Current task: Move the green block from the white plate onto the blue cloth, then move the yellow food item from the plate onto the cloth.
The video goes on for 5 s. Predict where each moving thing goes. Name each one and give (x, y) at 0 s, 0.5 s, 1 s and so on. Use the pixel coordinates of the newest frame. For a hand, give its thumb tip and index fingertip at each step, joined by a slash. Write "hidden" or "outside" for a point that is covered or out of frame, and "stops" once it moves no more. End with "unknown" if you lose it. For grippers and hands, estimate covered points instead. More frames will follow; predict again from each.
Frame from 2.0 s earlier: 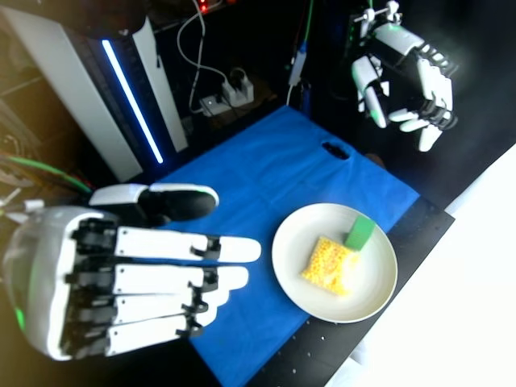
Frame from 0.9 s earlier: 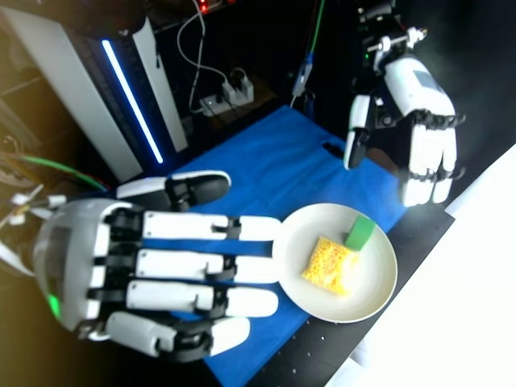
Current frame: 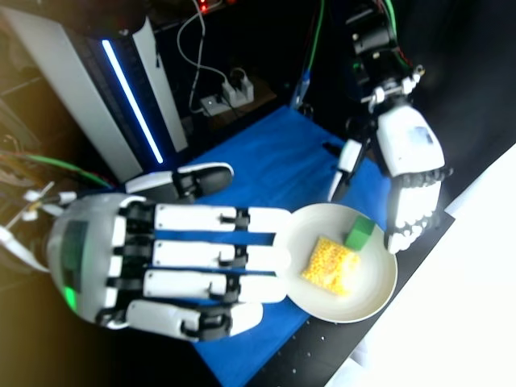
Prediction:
green block: (360, 233) (360, 233) (357, 231) (354, 230) (353, 223) (347, 177) (316, 153) (287, 142) (281, 147) (282, 153) (286, 159)
left robot hand: (231, 173)/(290, 220) (238, 182)/(293, 209) (238, 179)/(294, 206) (239, 175)/(295, 203) (240, 171)/(298, 200) (240, 172)/(298, 198) (242, 172)/(296, 192) (239, 164)/(297, 191) (241, 161)/(301, 194) stops
right robot hand: (332, 202)/(392, 252) (334, 209)/(387, 255) (335, 214)/(375, 251) (336, 219)/(363, 248) (339, 216)/(360, 239) (335, 171)/(353, 198) (308, 148)/(309, 165) (283, 136)/(279, 152) (278, 140)/(273, 157) (278, 145)/(274, 165) (278, 151)/(276, 173)

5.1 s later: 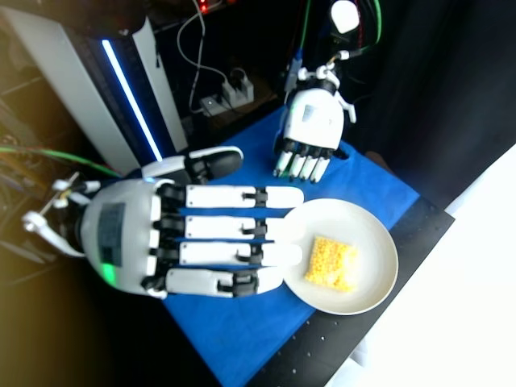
left robot hand: (241, 156)/(302, 197) (241, 157)/(304, 197) (255, 171)/(320, 208) (283, 204)/(363, 239) (294, 226)/(390, 260) (300, 232)/(390, 258) (302, 237)/(376, 261) (305, 242)/(363, 264) (308, 245)/(355, 265) (315, 242)/(373, 254) (320, 244)/(377, 257)
right robot hand: (278, 152)/(277, 175) (263, 136)/(280, 184) (276, 123)/(312, 171) (305, 127)/(370, 165) (315, 132)/(395, 168) (310, 133)/(393, 170) (308, 132)/(391, 169) (306, 131)/(389, 167) (305, 130)/(389, 166) (305, 129)/(392, 165) (301, 128)/(386, 165)

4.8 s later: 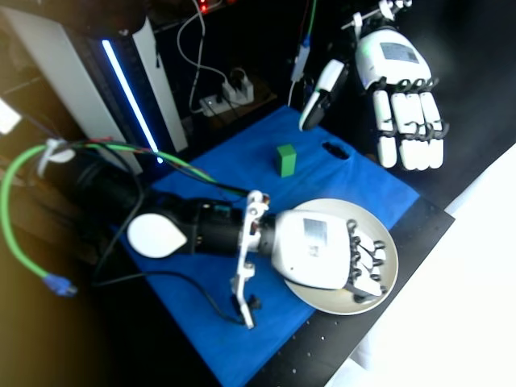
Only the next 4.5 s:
yellow noodle cake: hidden hidden hidden hidden hidden (316, 202) hidden hidden hidden (255, 212)
left robot hand: (320, 244)/(379, 255) (321, 245)/(374, 259) (318, 238)/(368, 253) (311, 218)/(360, 231) (304, 198)/(353, 209) (282, 188)/(327, 197) (238, 193)/(272, 200) (235, 202)/(268, 208) (230, 192)/(302, 170) (222, 171)/(298, 145)
right robot hand: (302, 129)/(388, 166) (299, 127)/(383, 164) (298, 127)/(382, 164) (302, 130)/(387, 169) (306, 134)/(392, 173) (312, 136)/(398, 174) (318, 138)/(404, 173) (316, 137)/(401, 173) (315, 136)/(401, 172) (296, 127)/(379, 164)

